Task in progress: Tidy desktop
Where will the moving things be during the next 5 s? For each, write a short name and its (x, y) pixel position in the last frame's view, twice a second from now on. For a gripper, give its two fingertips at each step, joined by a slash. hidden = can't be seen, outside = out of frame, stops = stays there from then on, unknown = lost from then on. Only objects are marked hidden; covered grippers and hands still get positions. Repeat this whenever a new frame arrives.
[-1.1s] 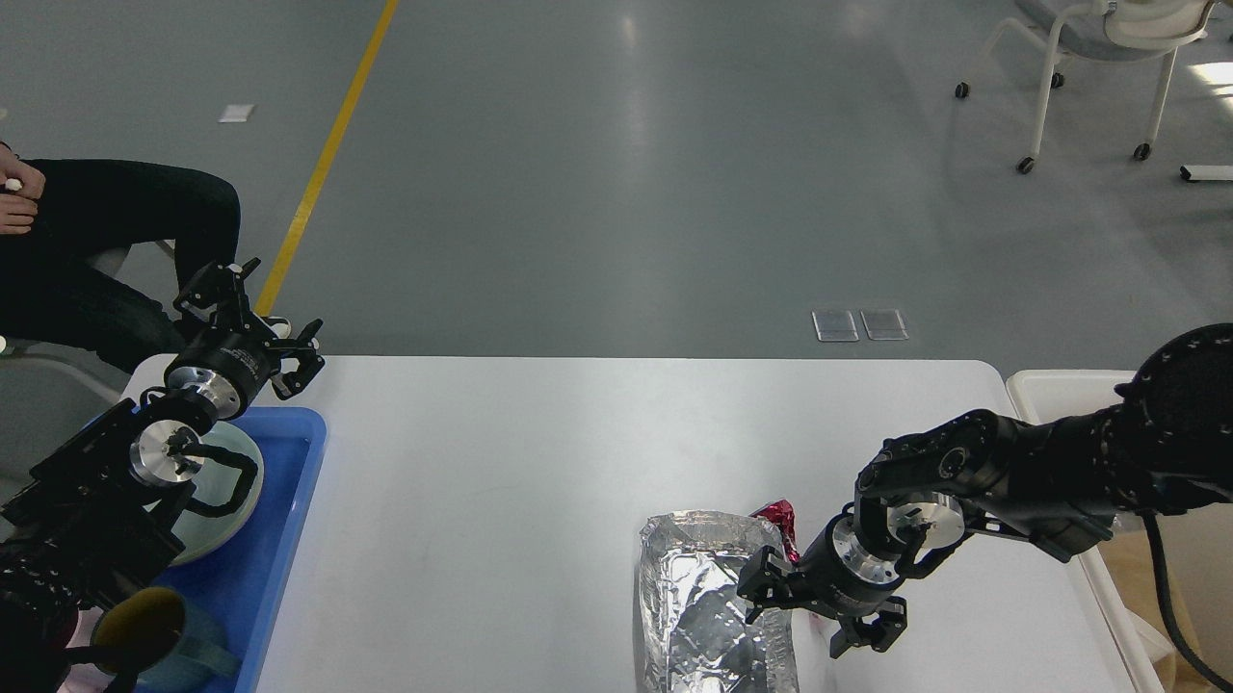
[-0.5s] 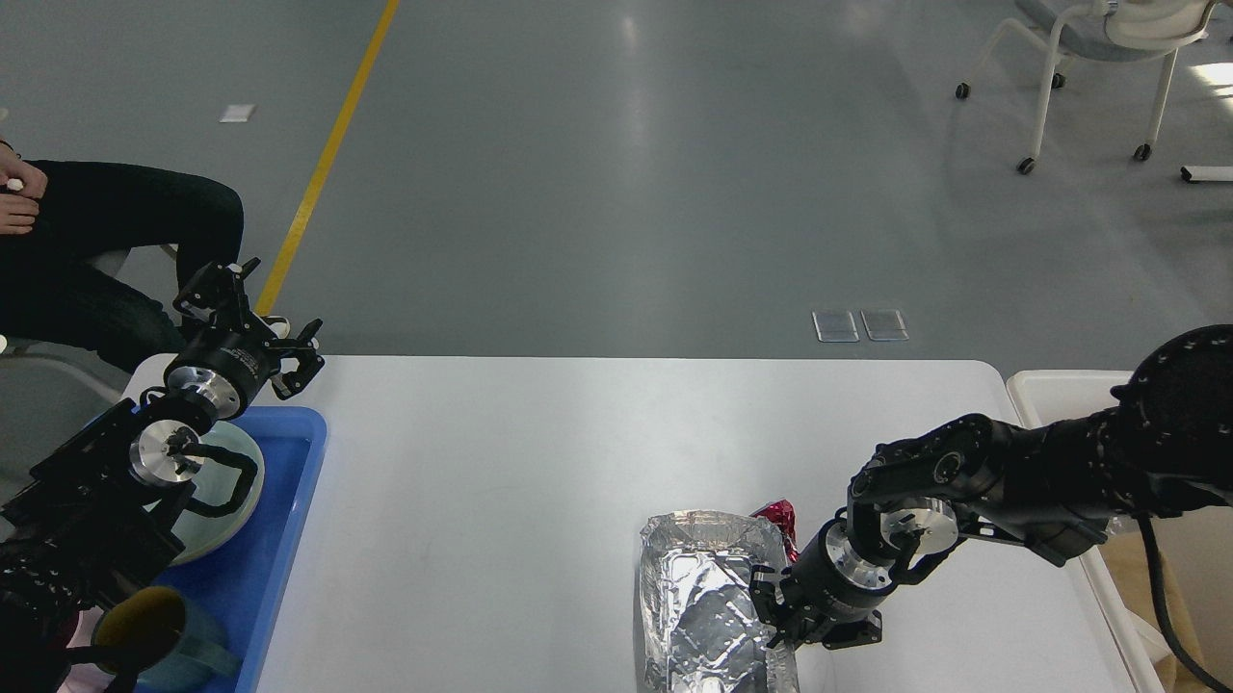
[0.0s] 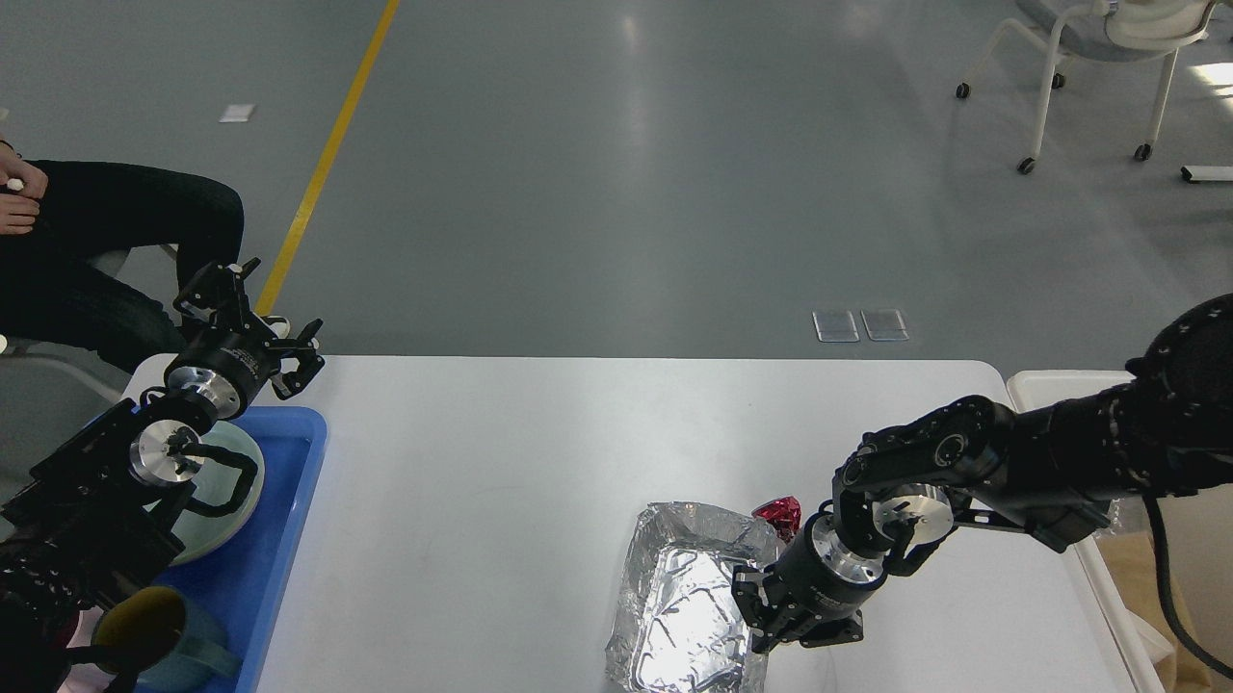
aluminum foil tray: (692, 604) (724, 412) (884, 396) (1046, 382) (1176, 415) (1182, 535) (1184, 562) (1179, 561) (1177, 560) hidden hidden
robot's right gripper: (757, 640)/(757, 640) (783, 462)/(783, 462) (938, 269)/(938, 269) (1147, 313)/(1147, 313) outside (1177, 395)/outside (936, 216)/(1018, 252) (826, 188)/(930, 207) (785, 369)/(871, 373) (754, 535)/(826, 504) (778, 548)/(827, 524)

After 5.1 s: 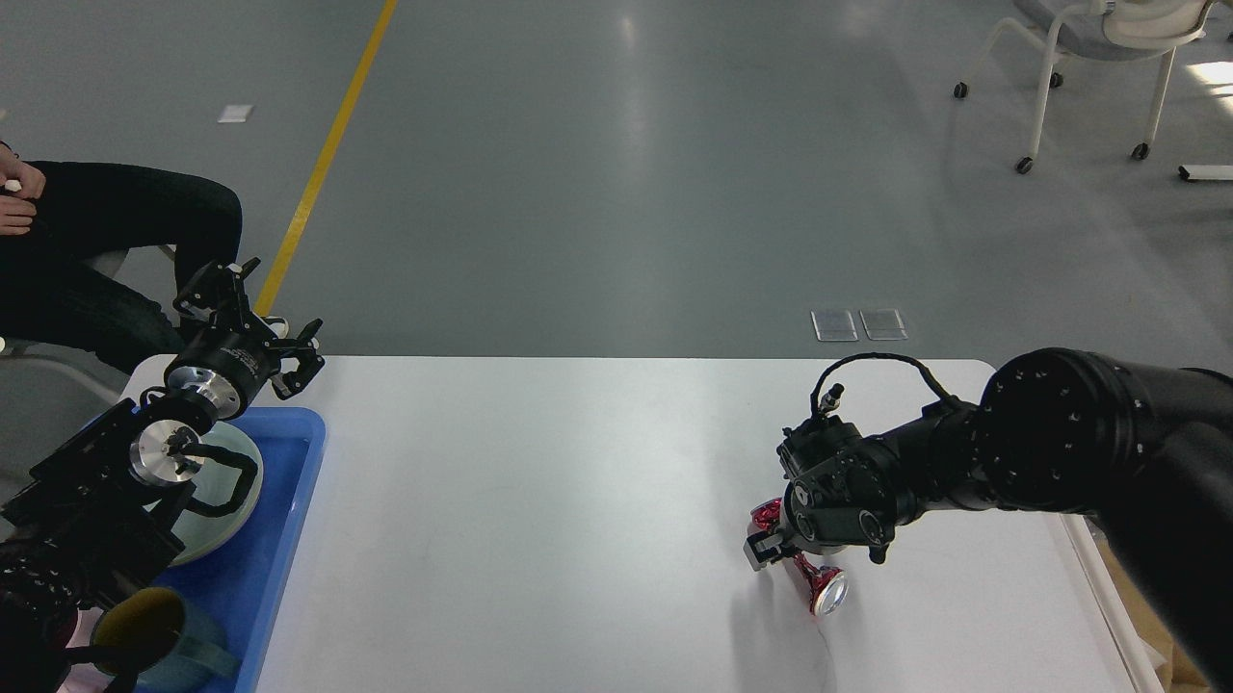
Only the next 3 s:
crushed red can: (799, 554) (805, 551) (827, 471) (868, 287) (1137, 251) (1226, 456) (1166, 545)
robot's right gripper: (786, 546)/(822, 529) (809, 552)/(817, 548) (810, 491)/(810, 491) (864, 270)/(867, 270) (1133, 248)/(1135, 250) outside (1224, 400)/outside

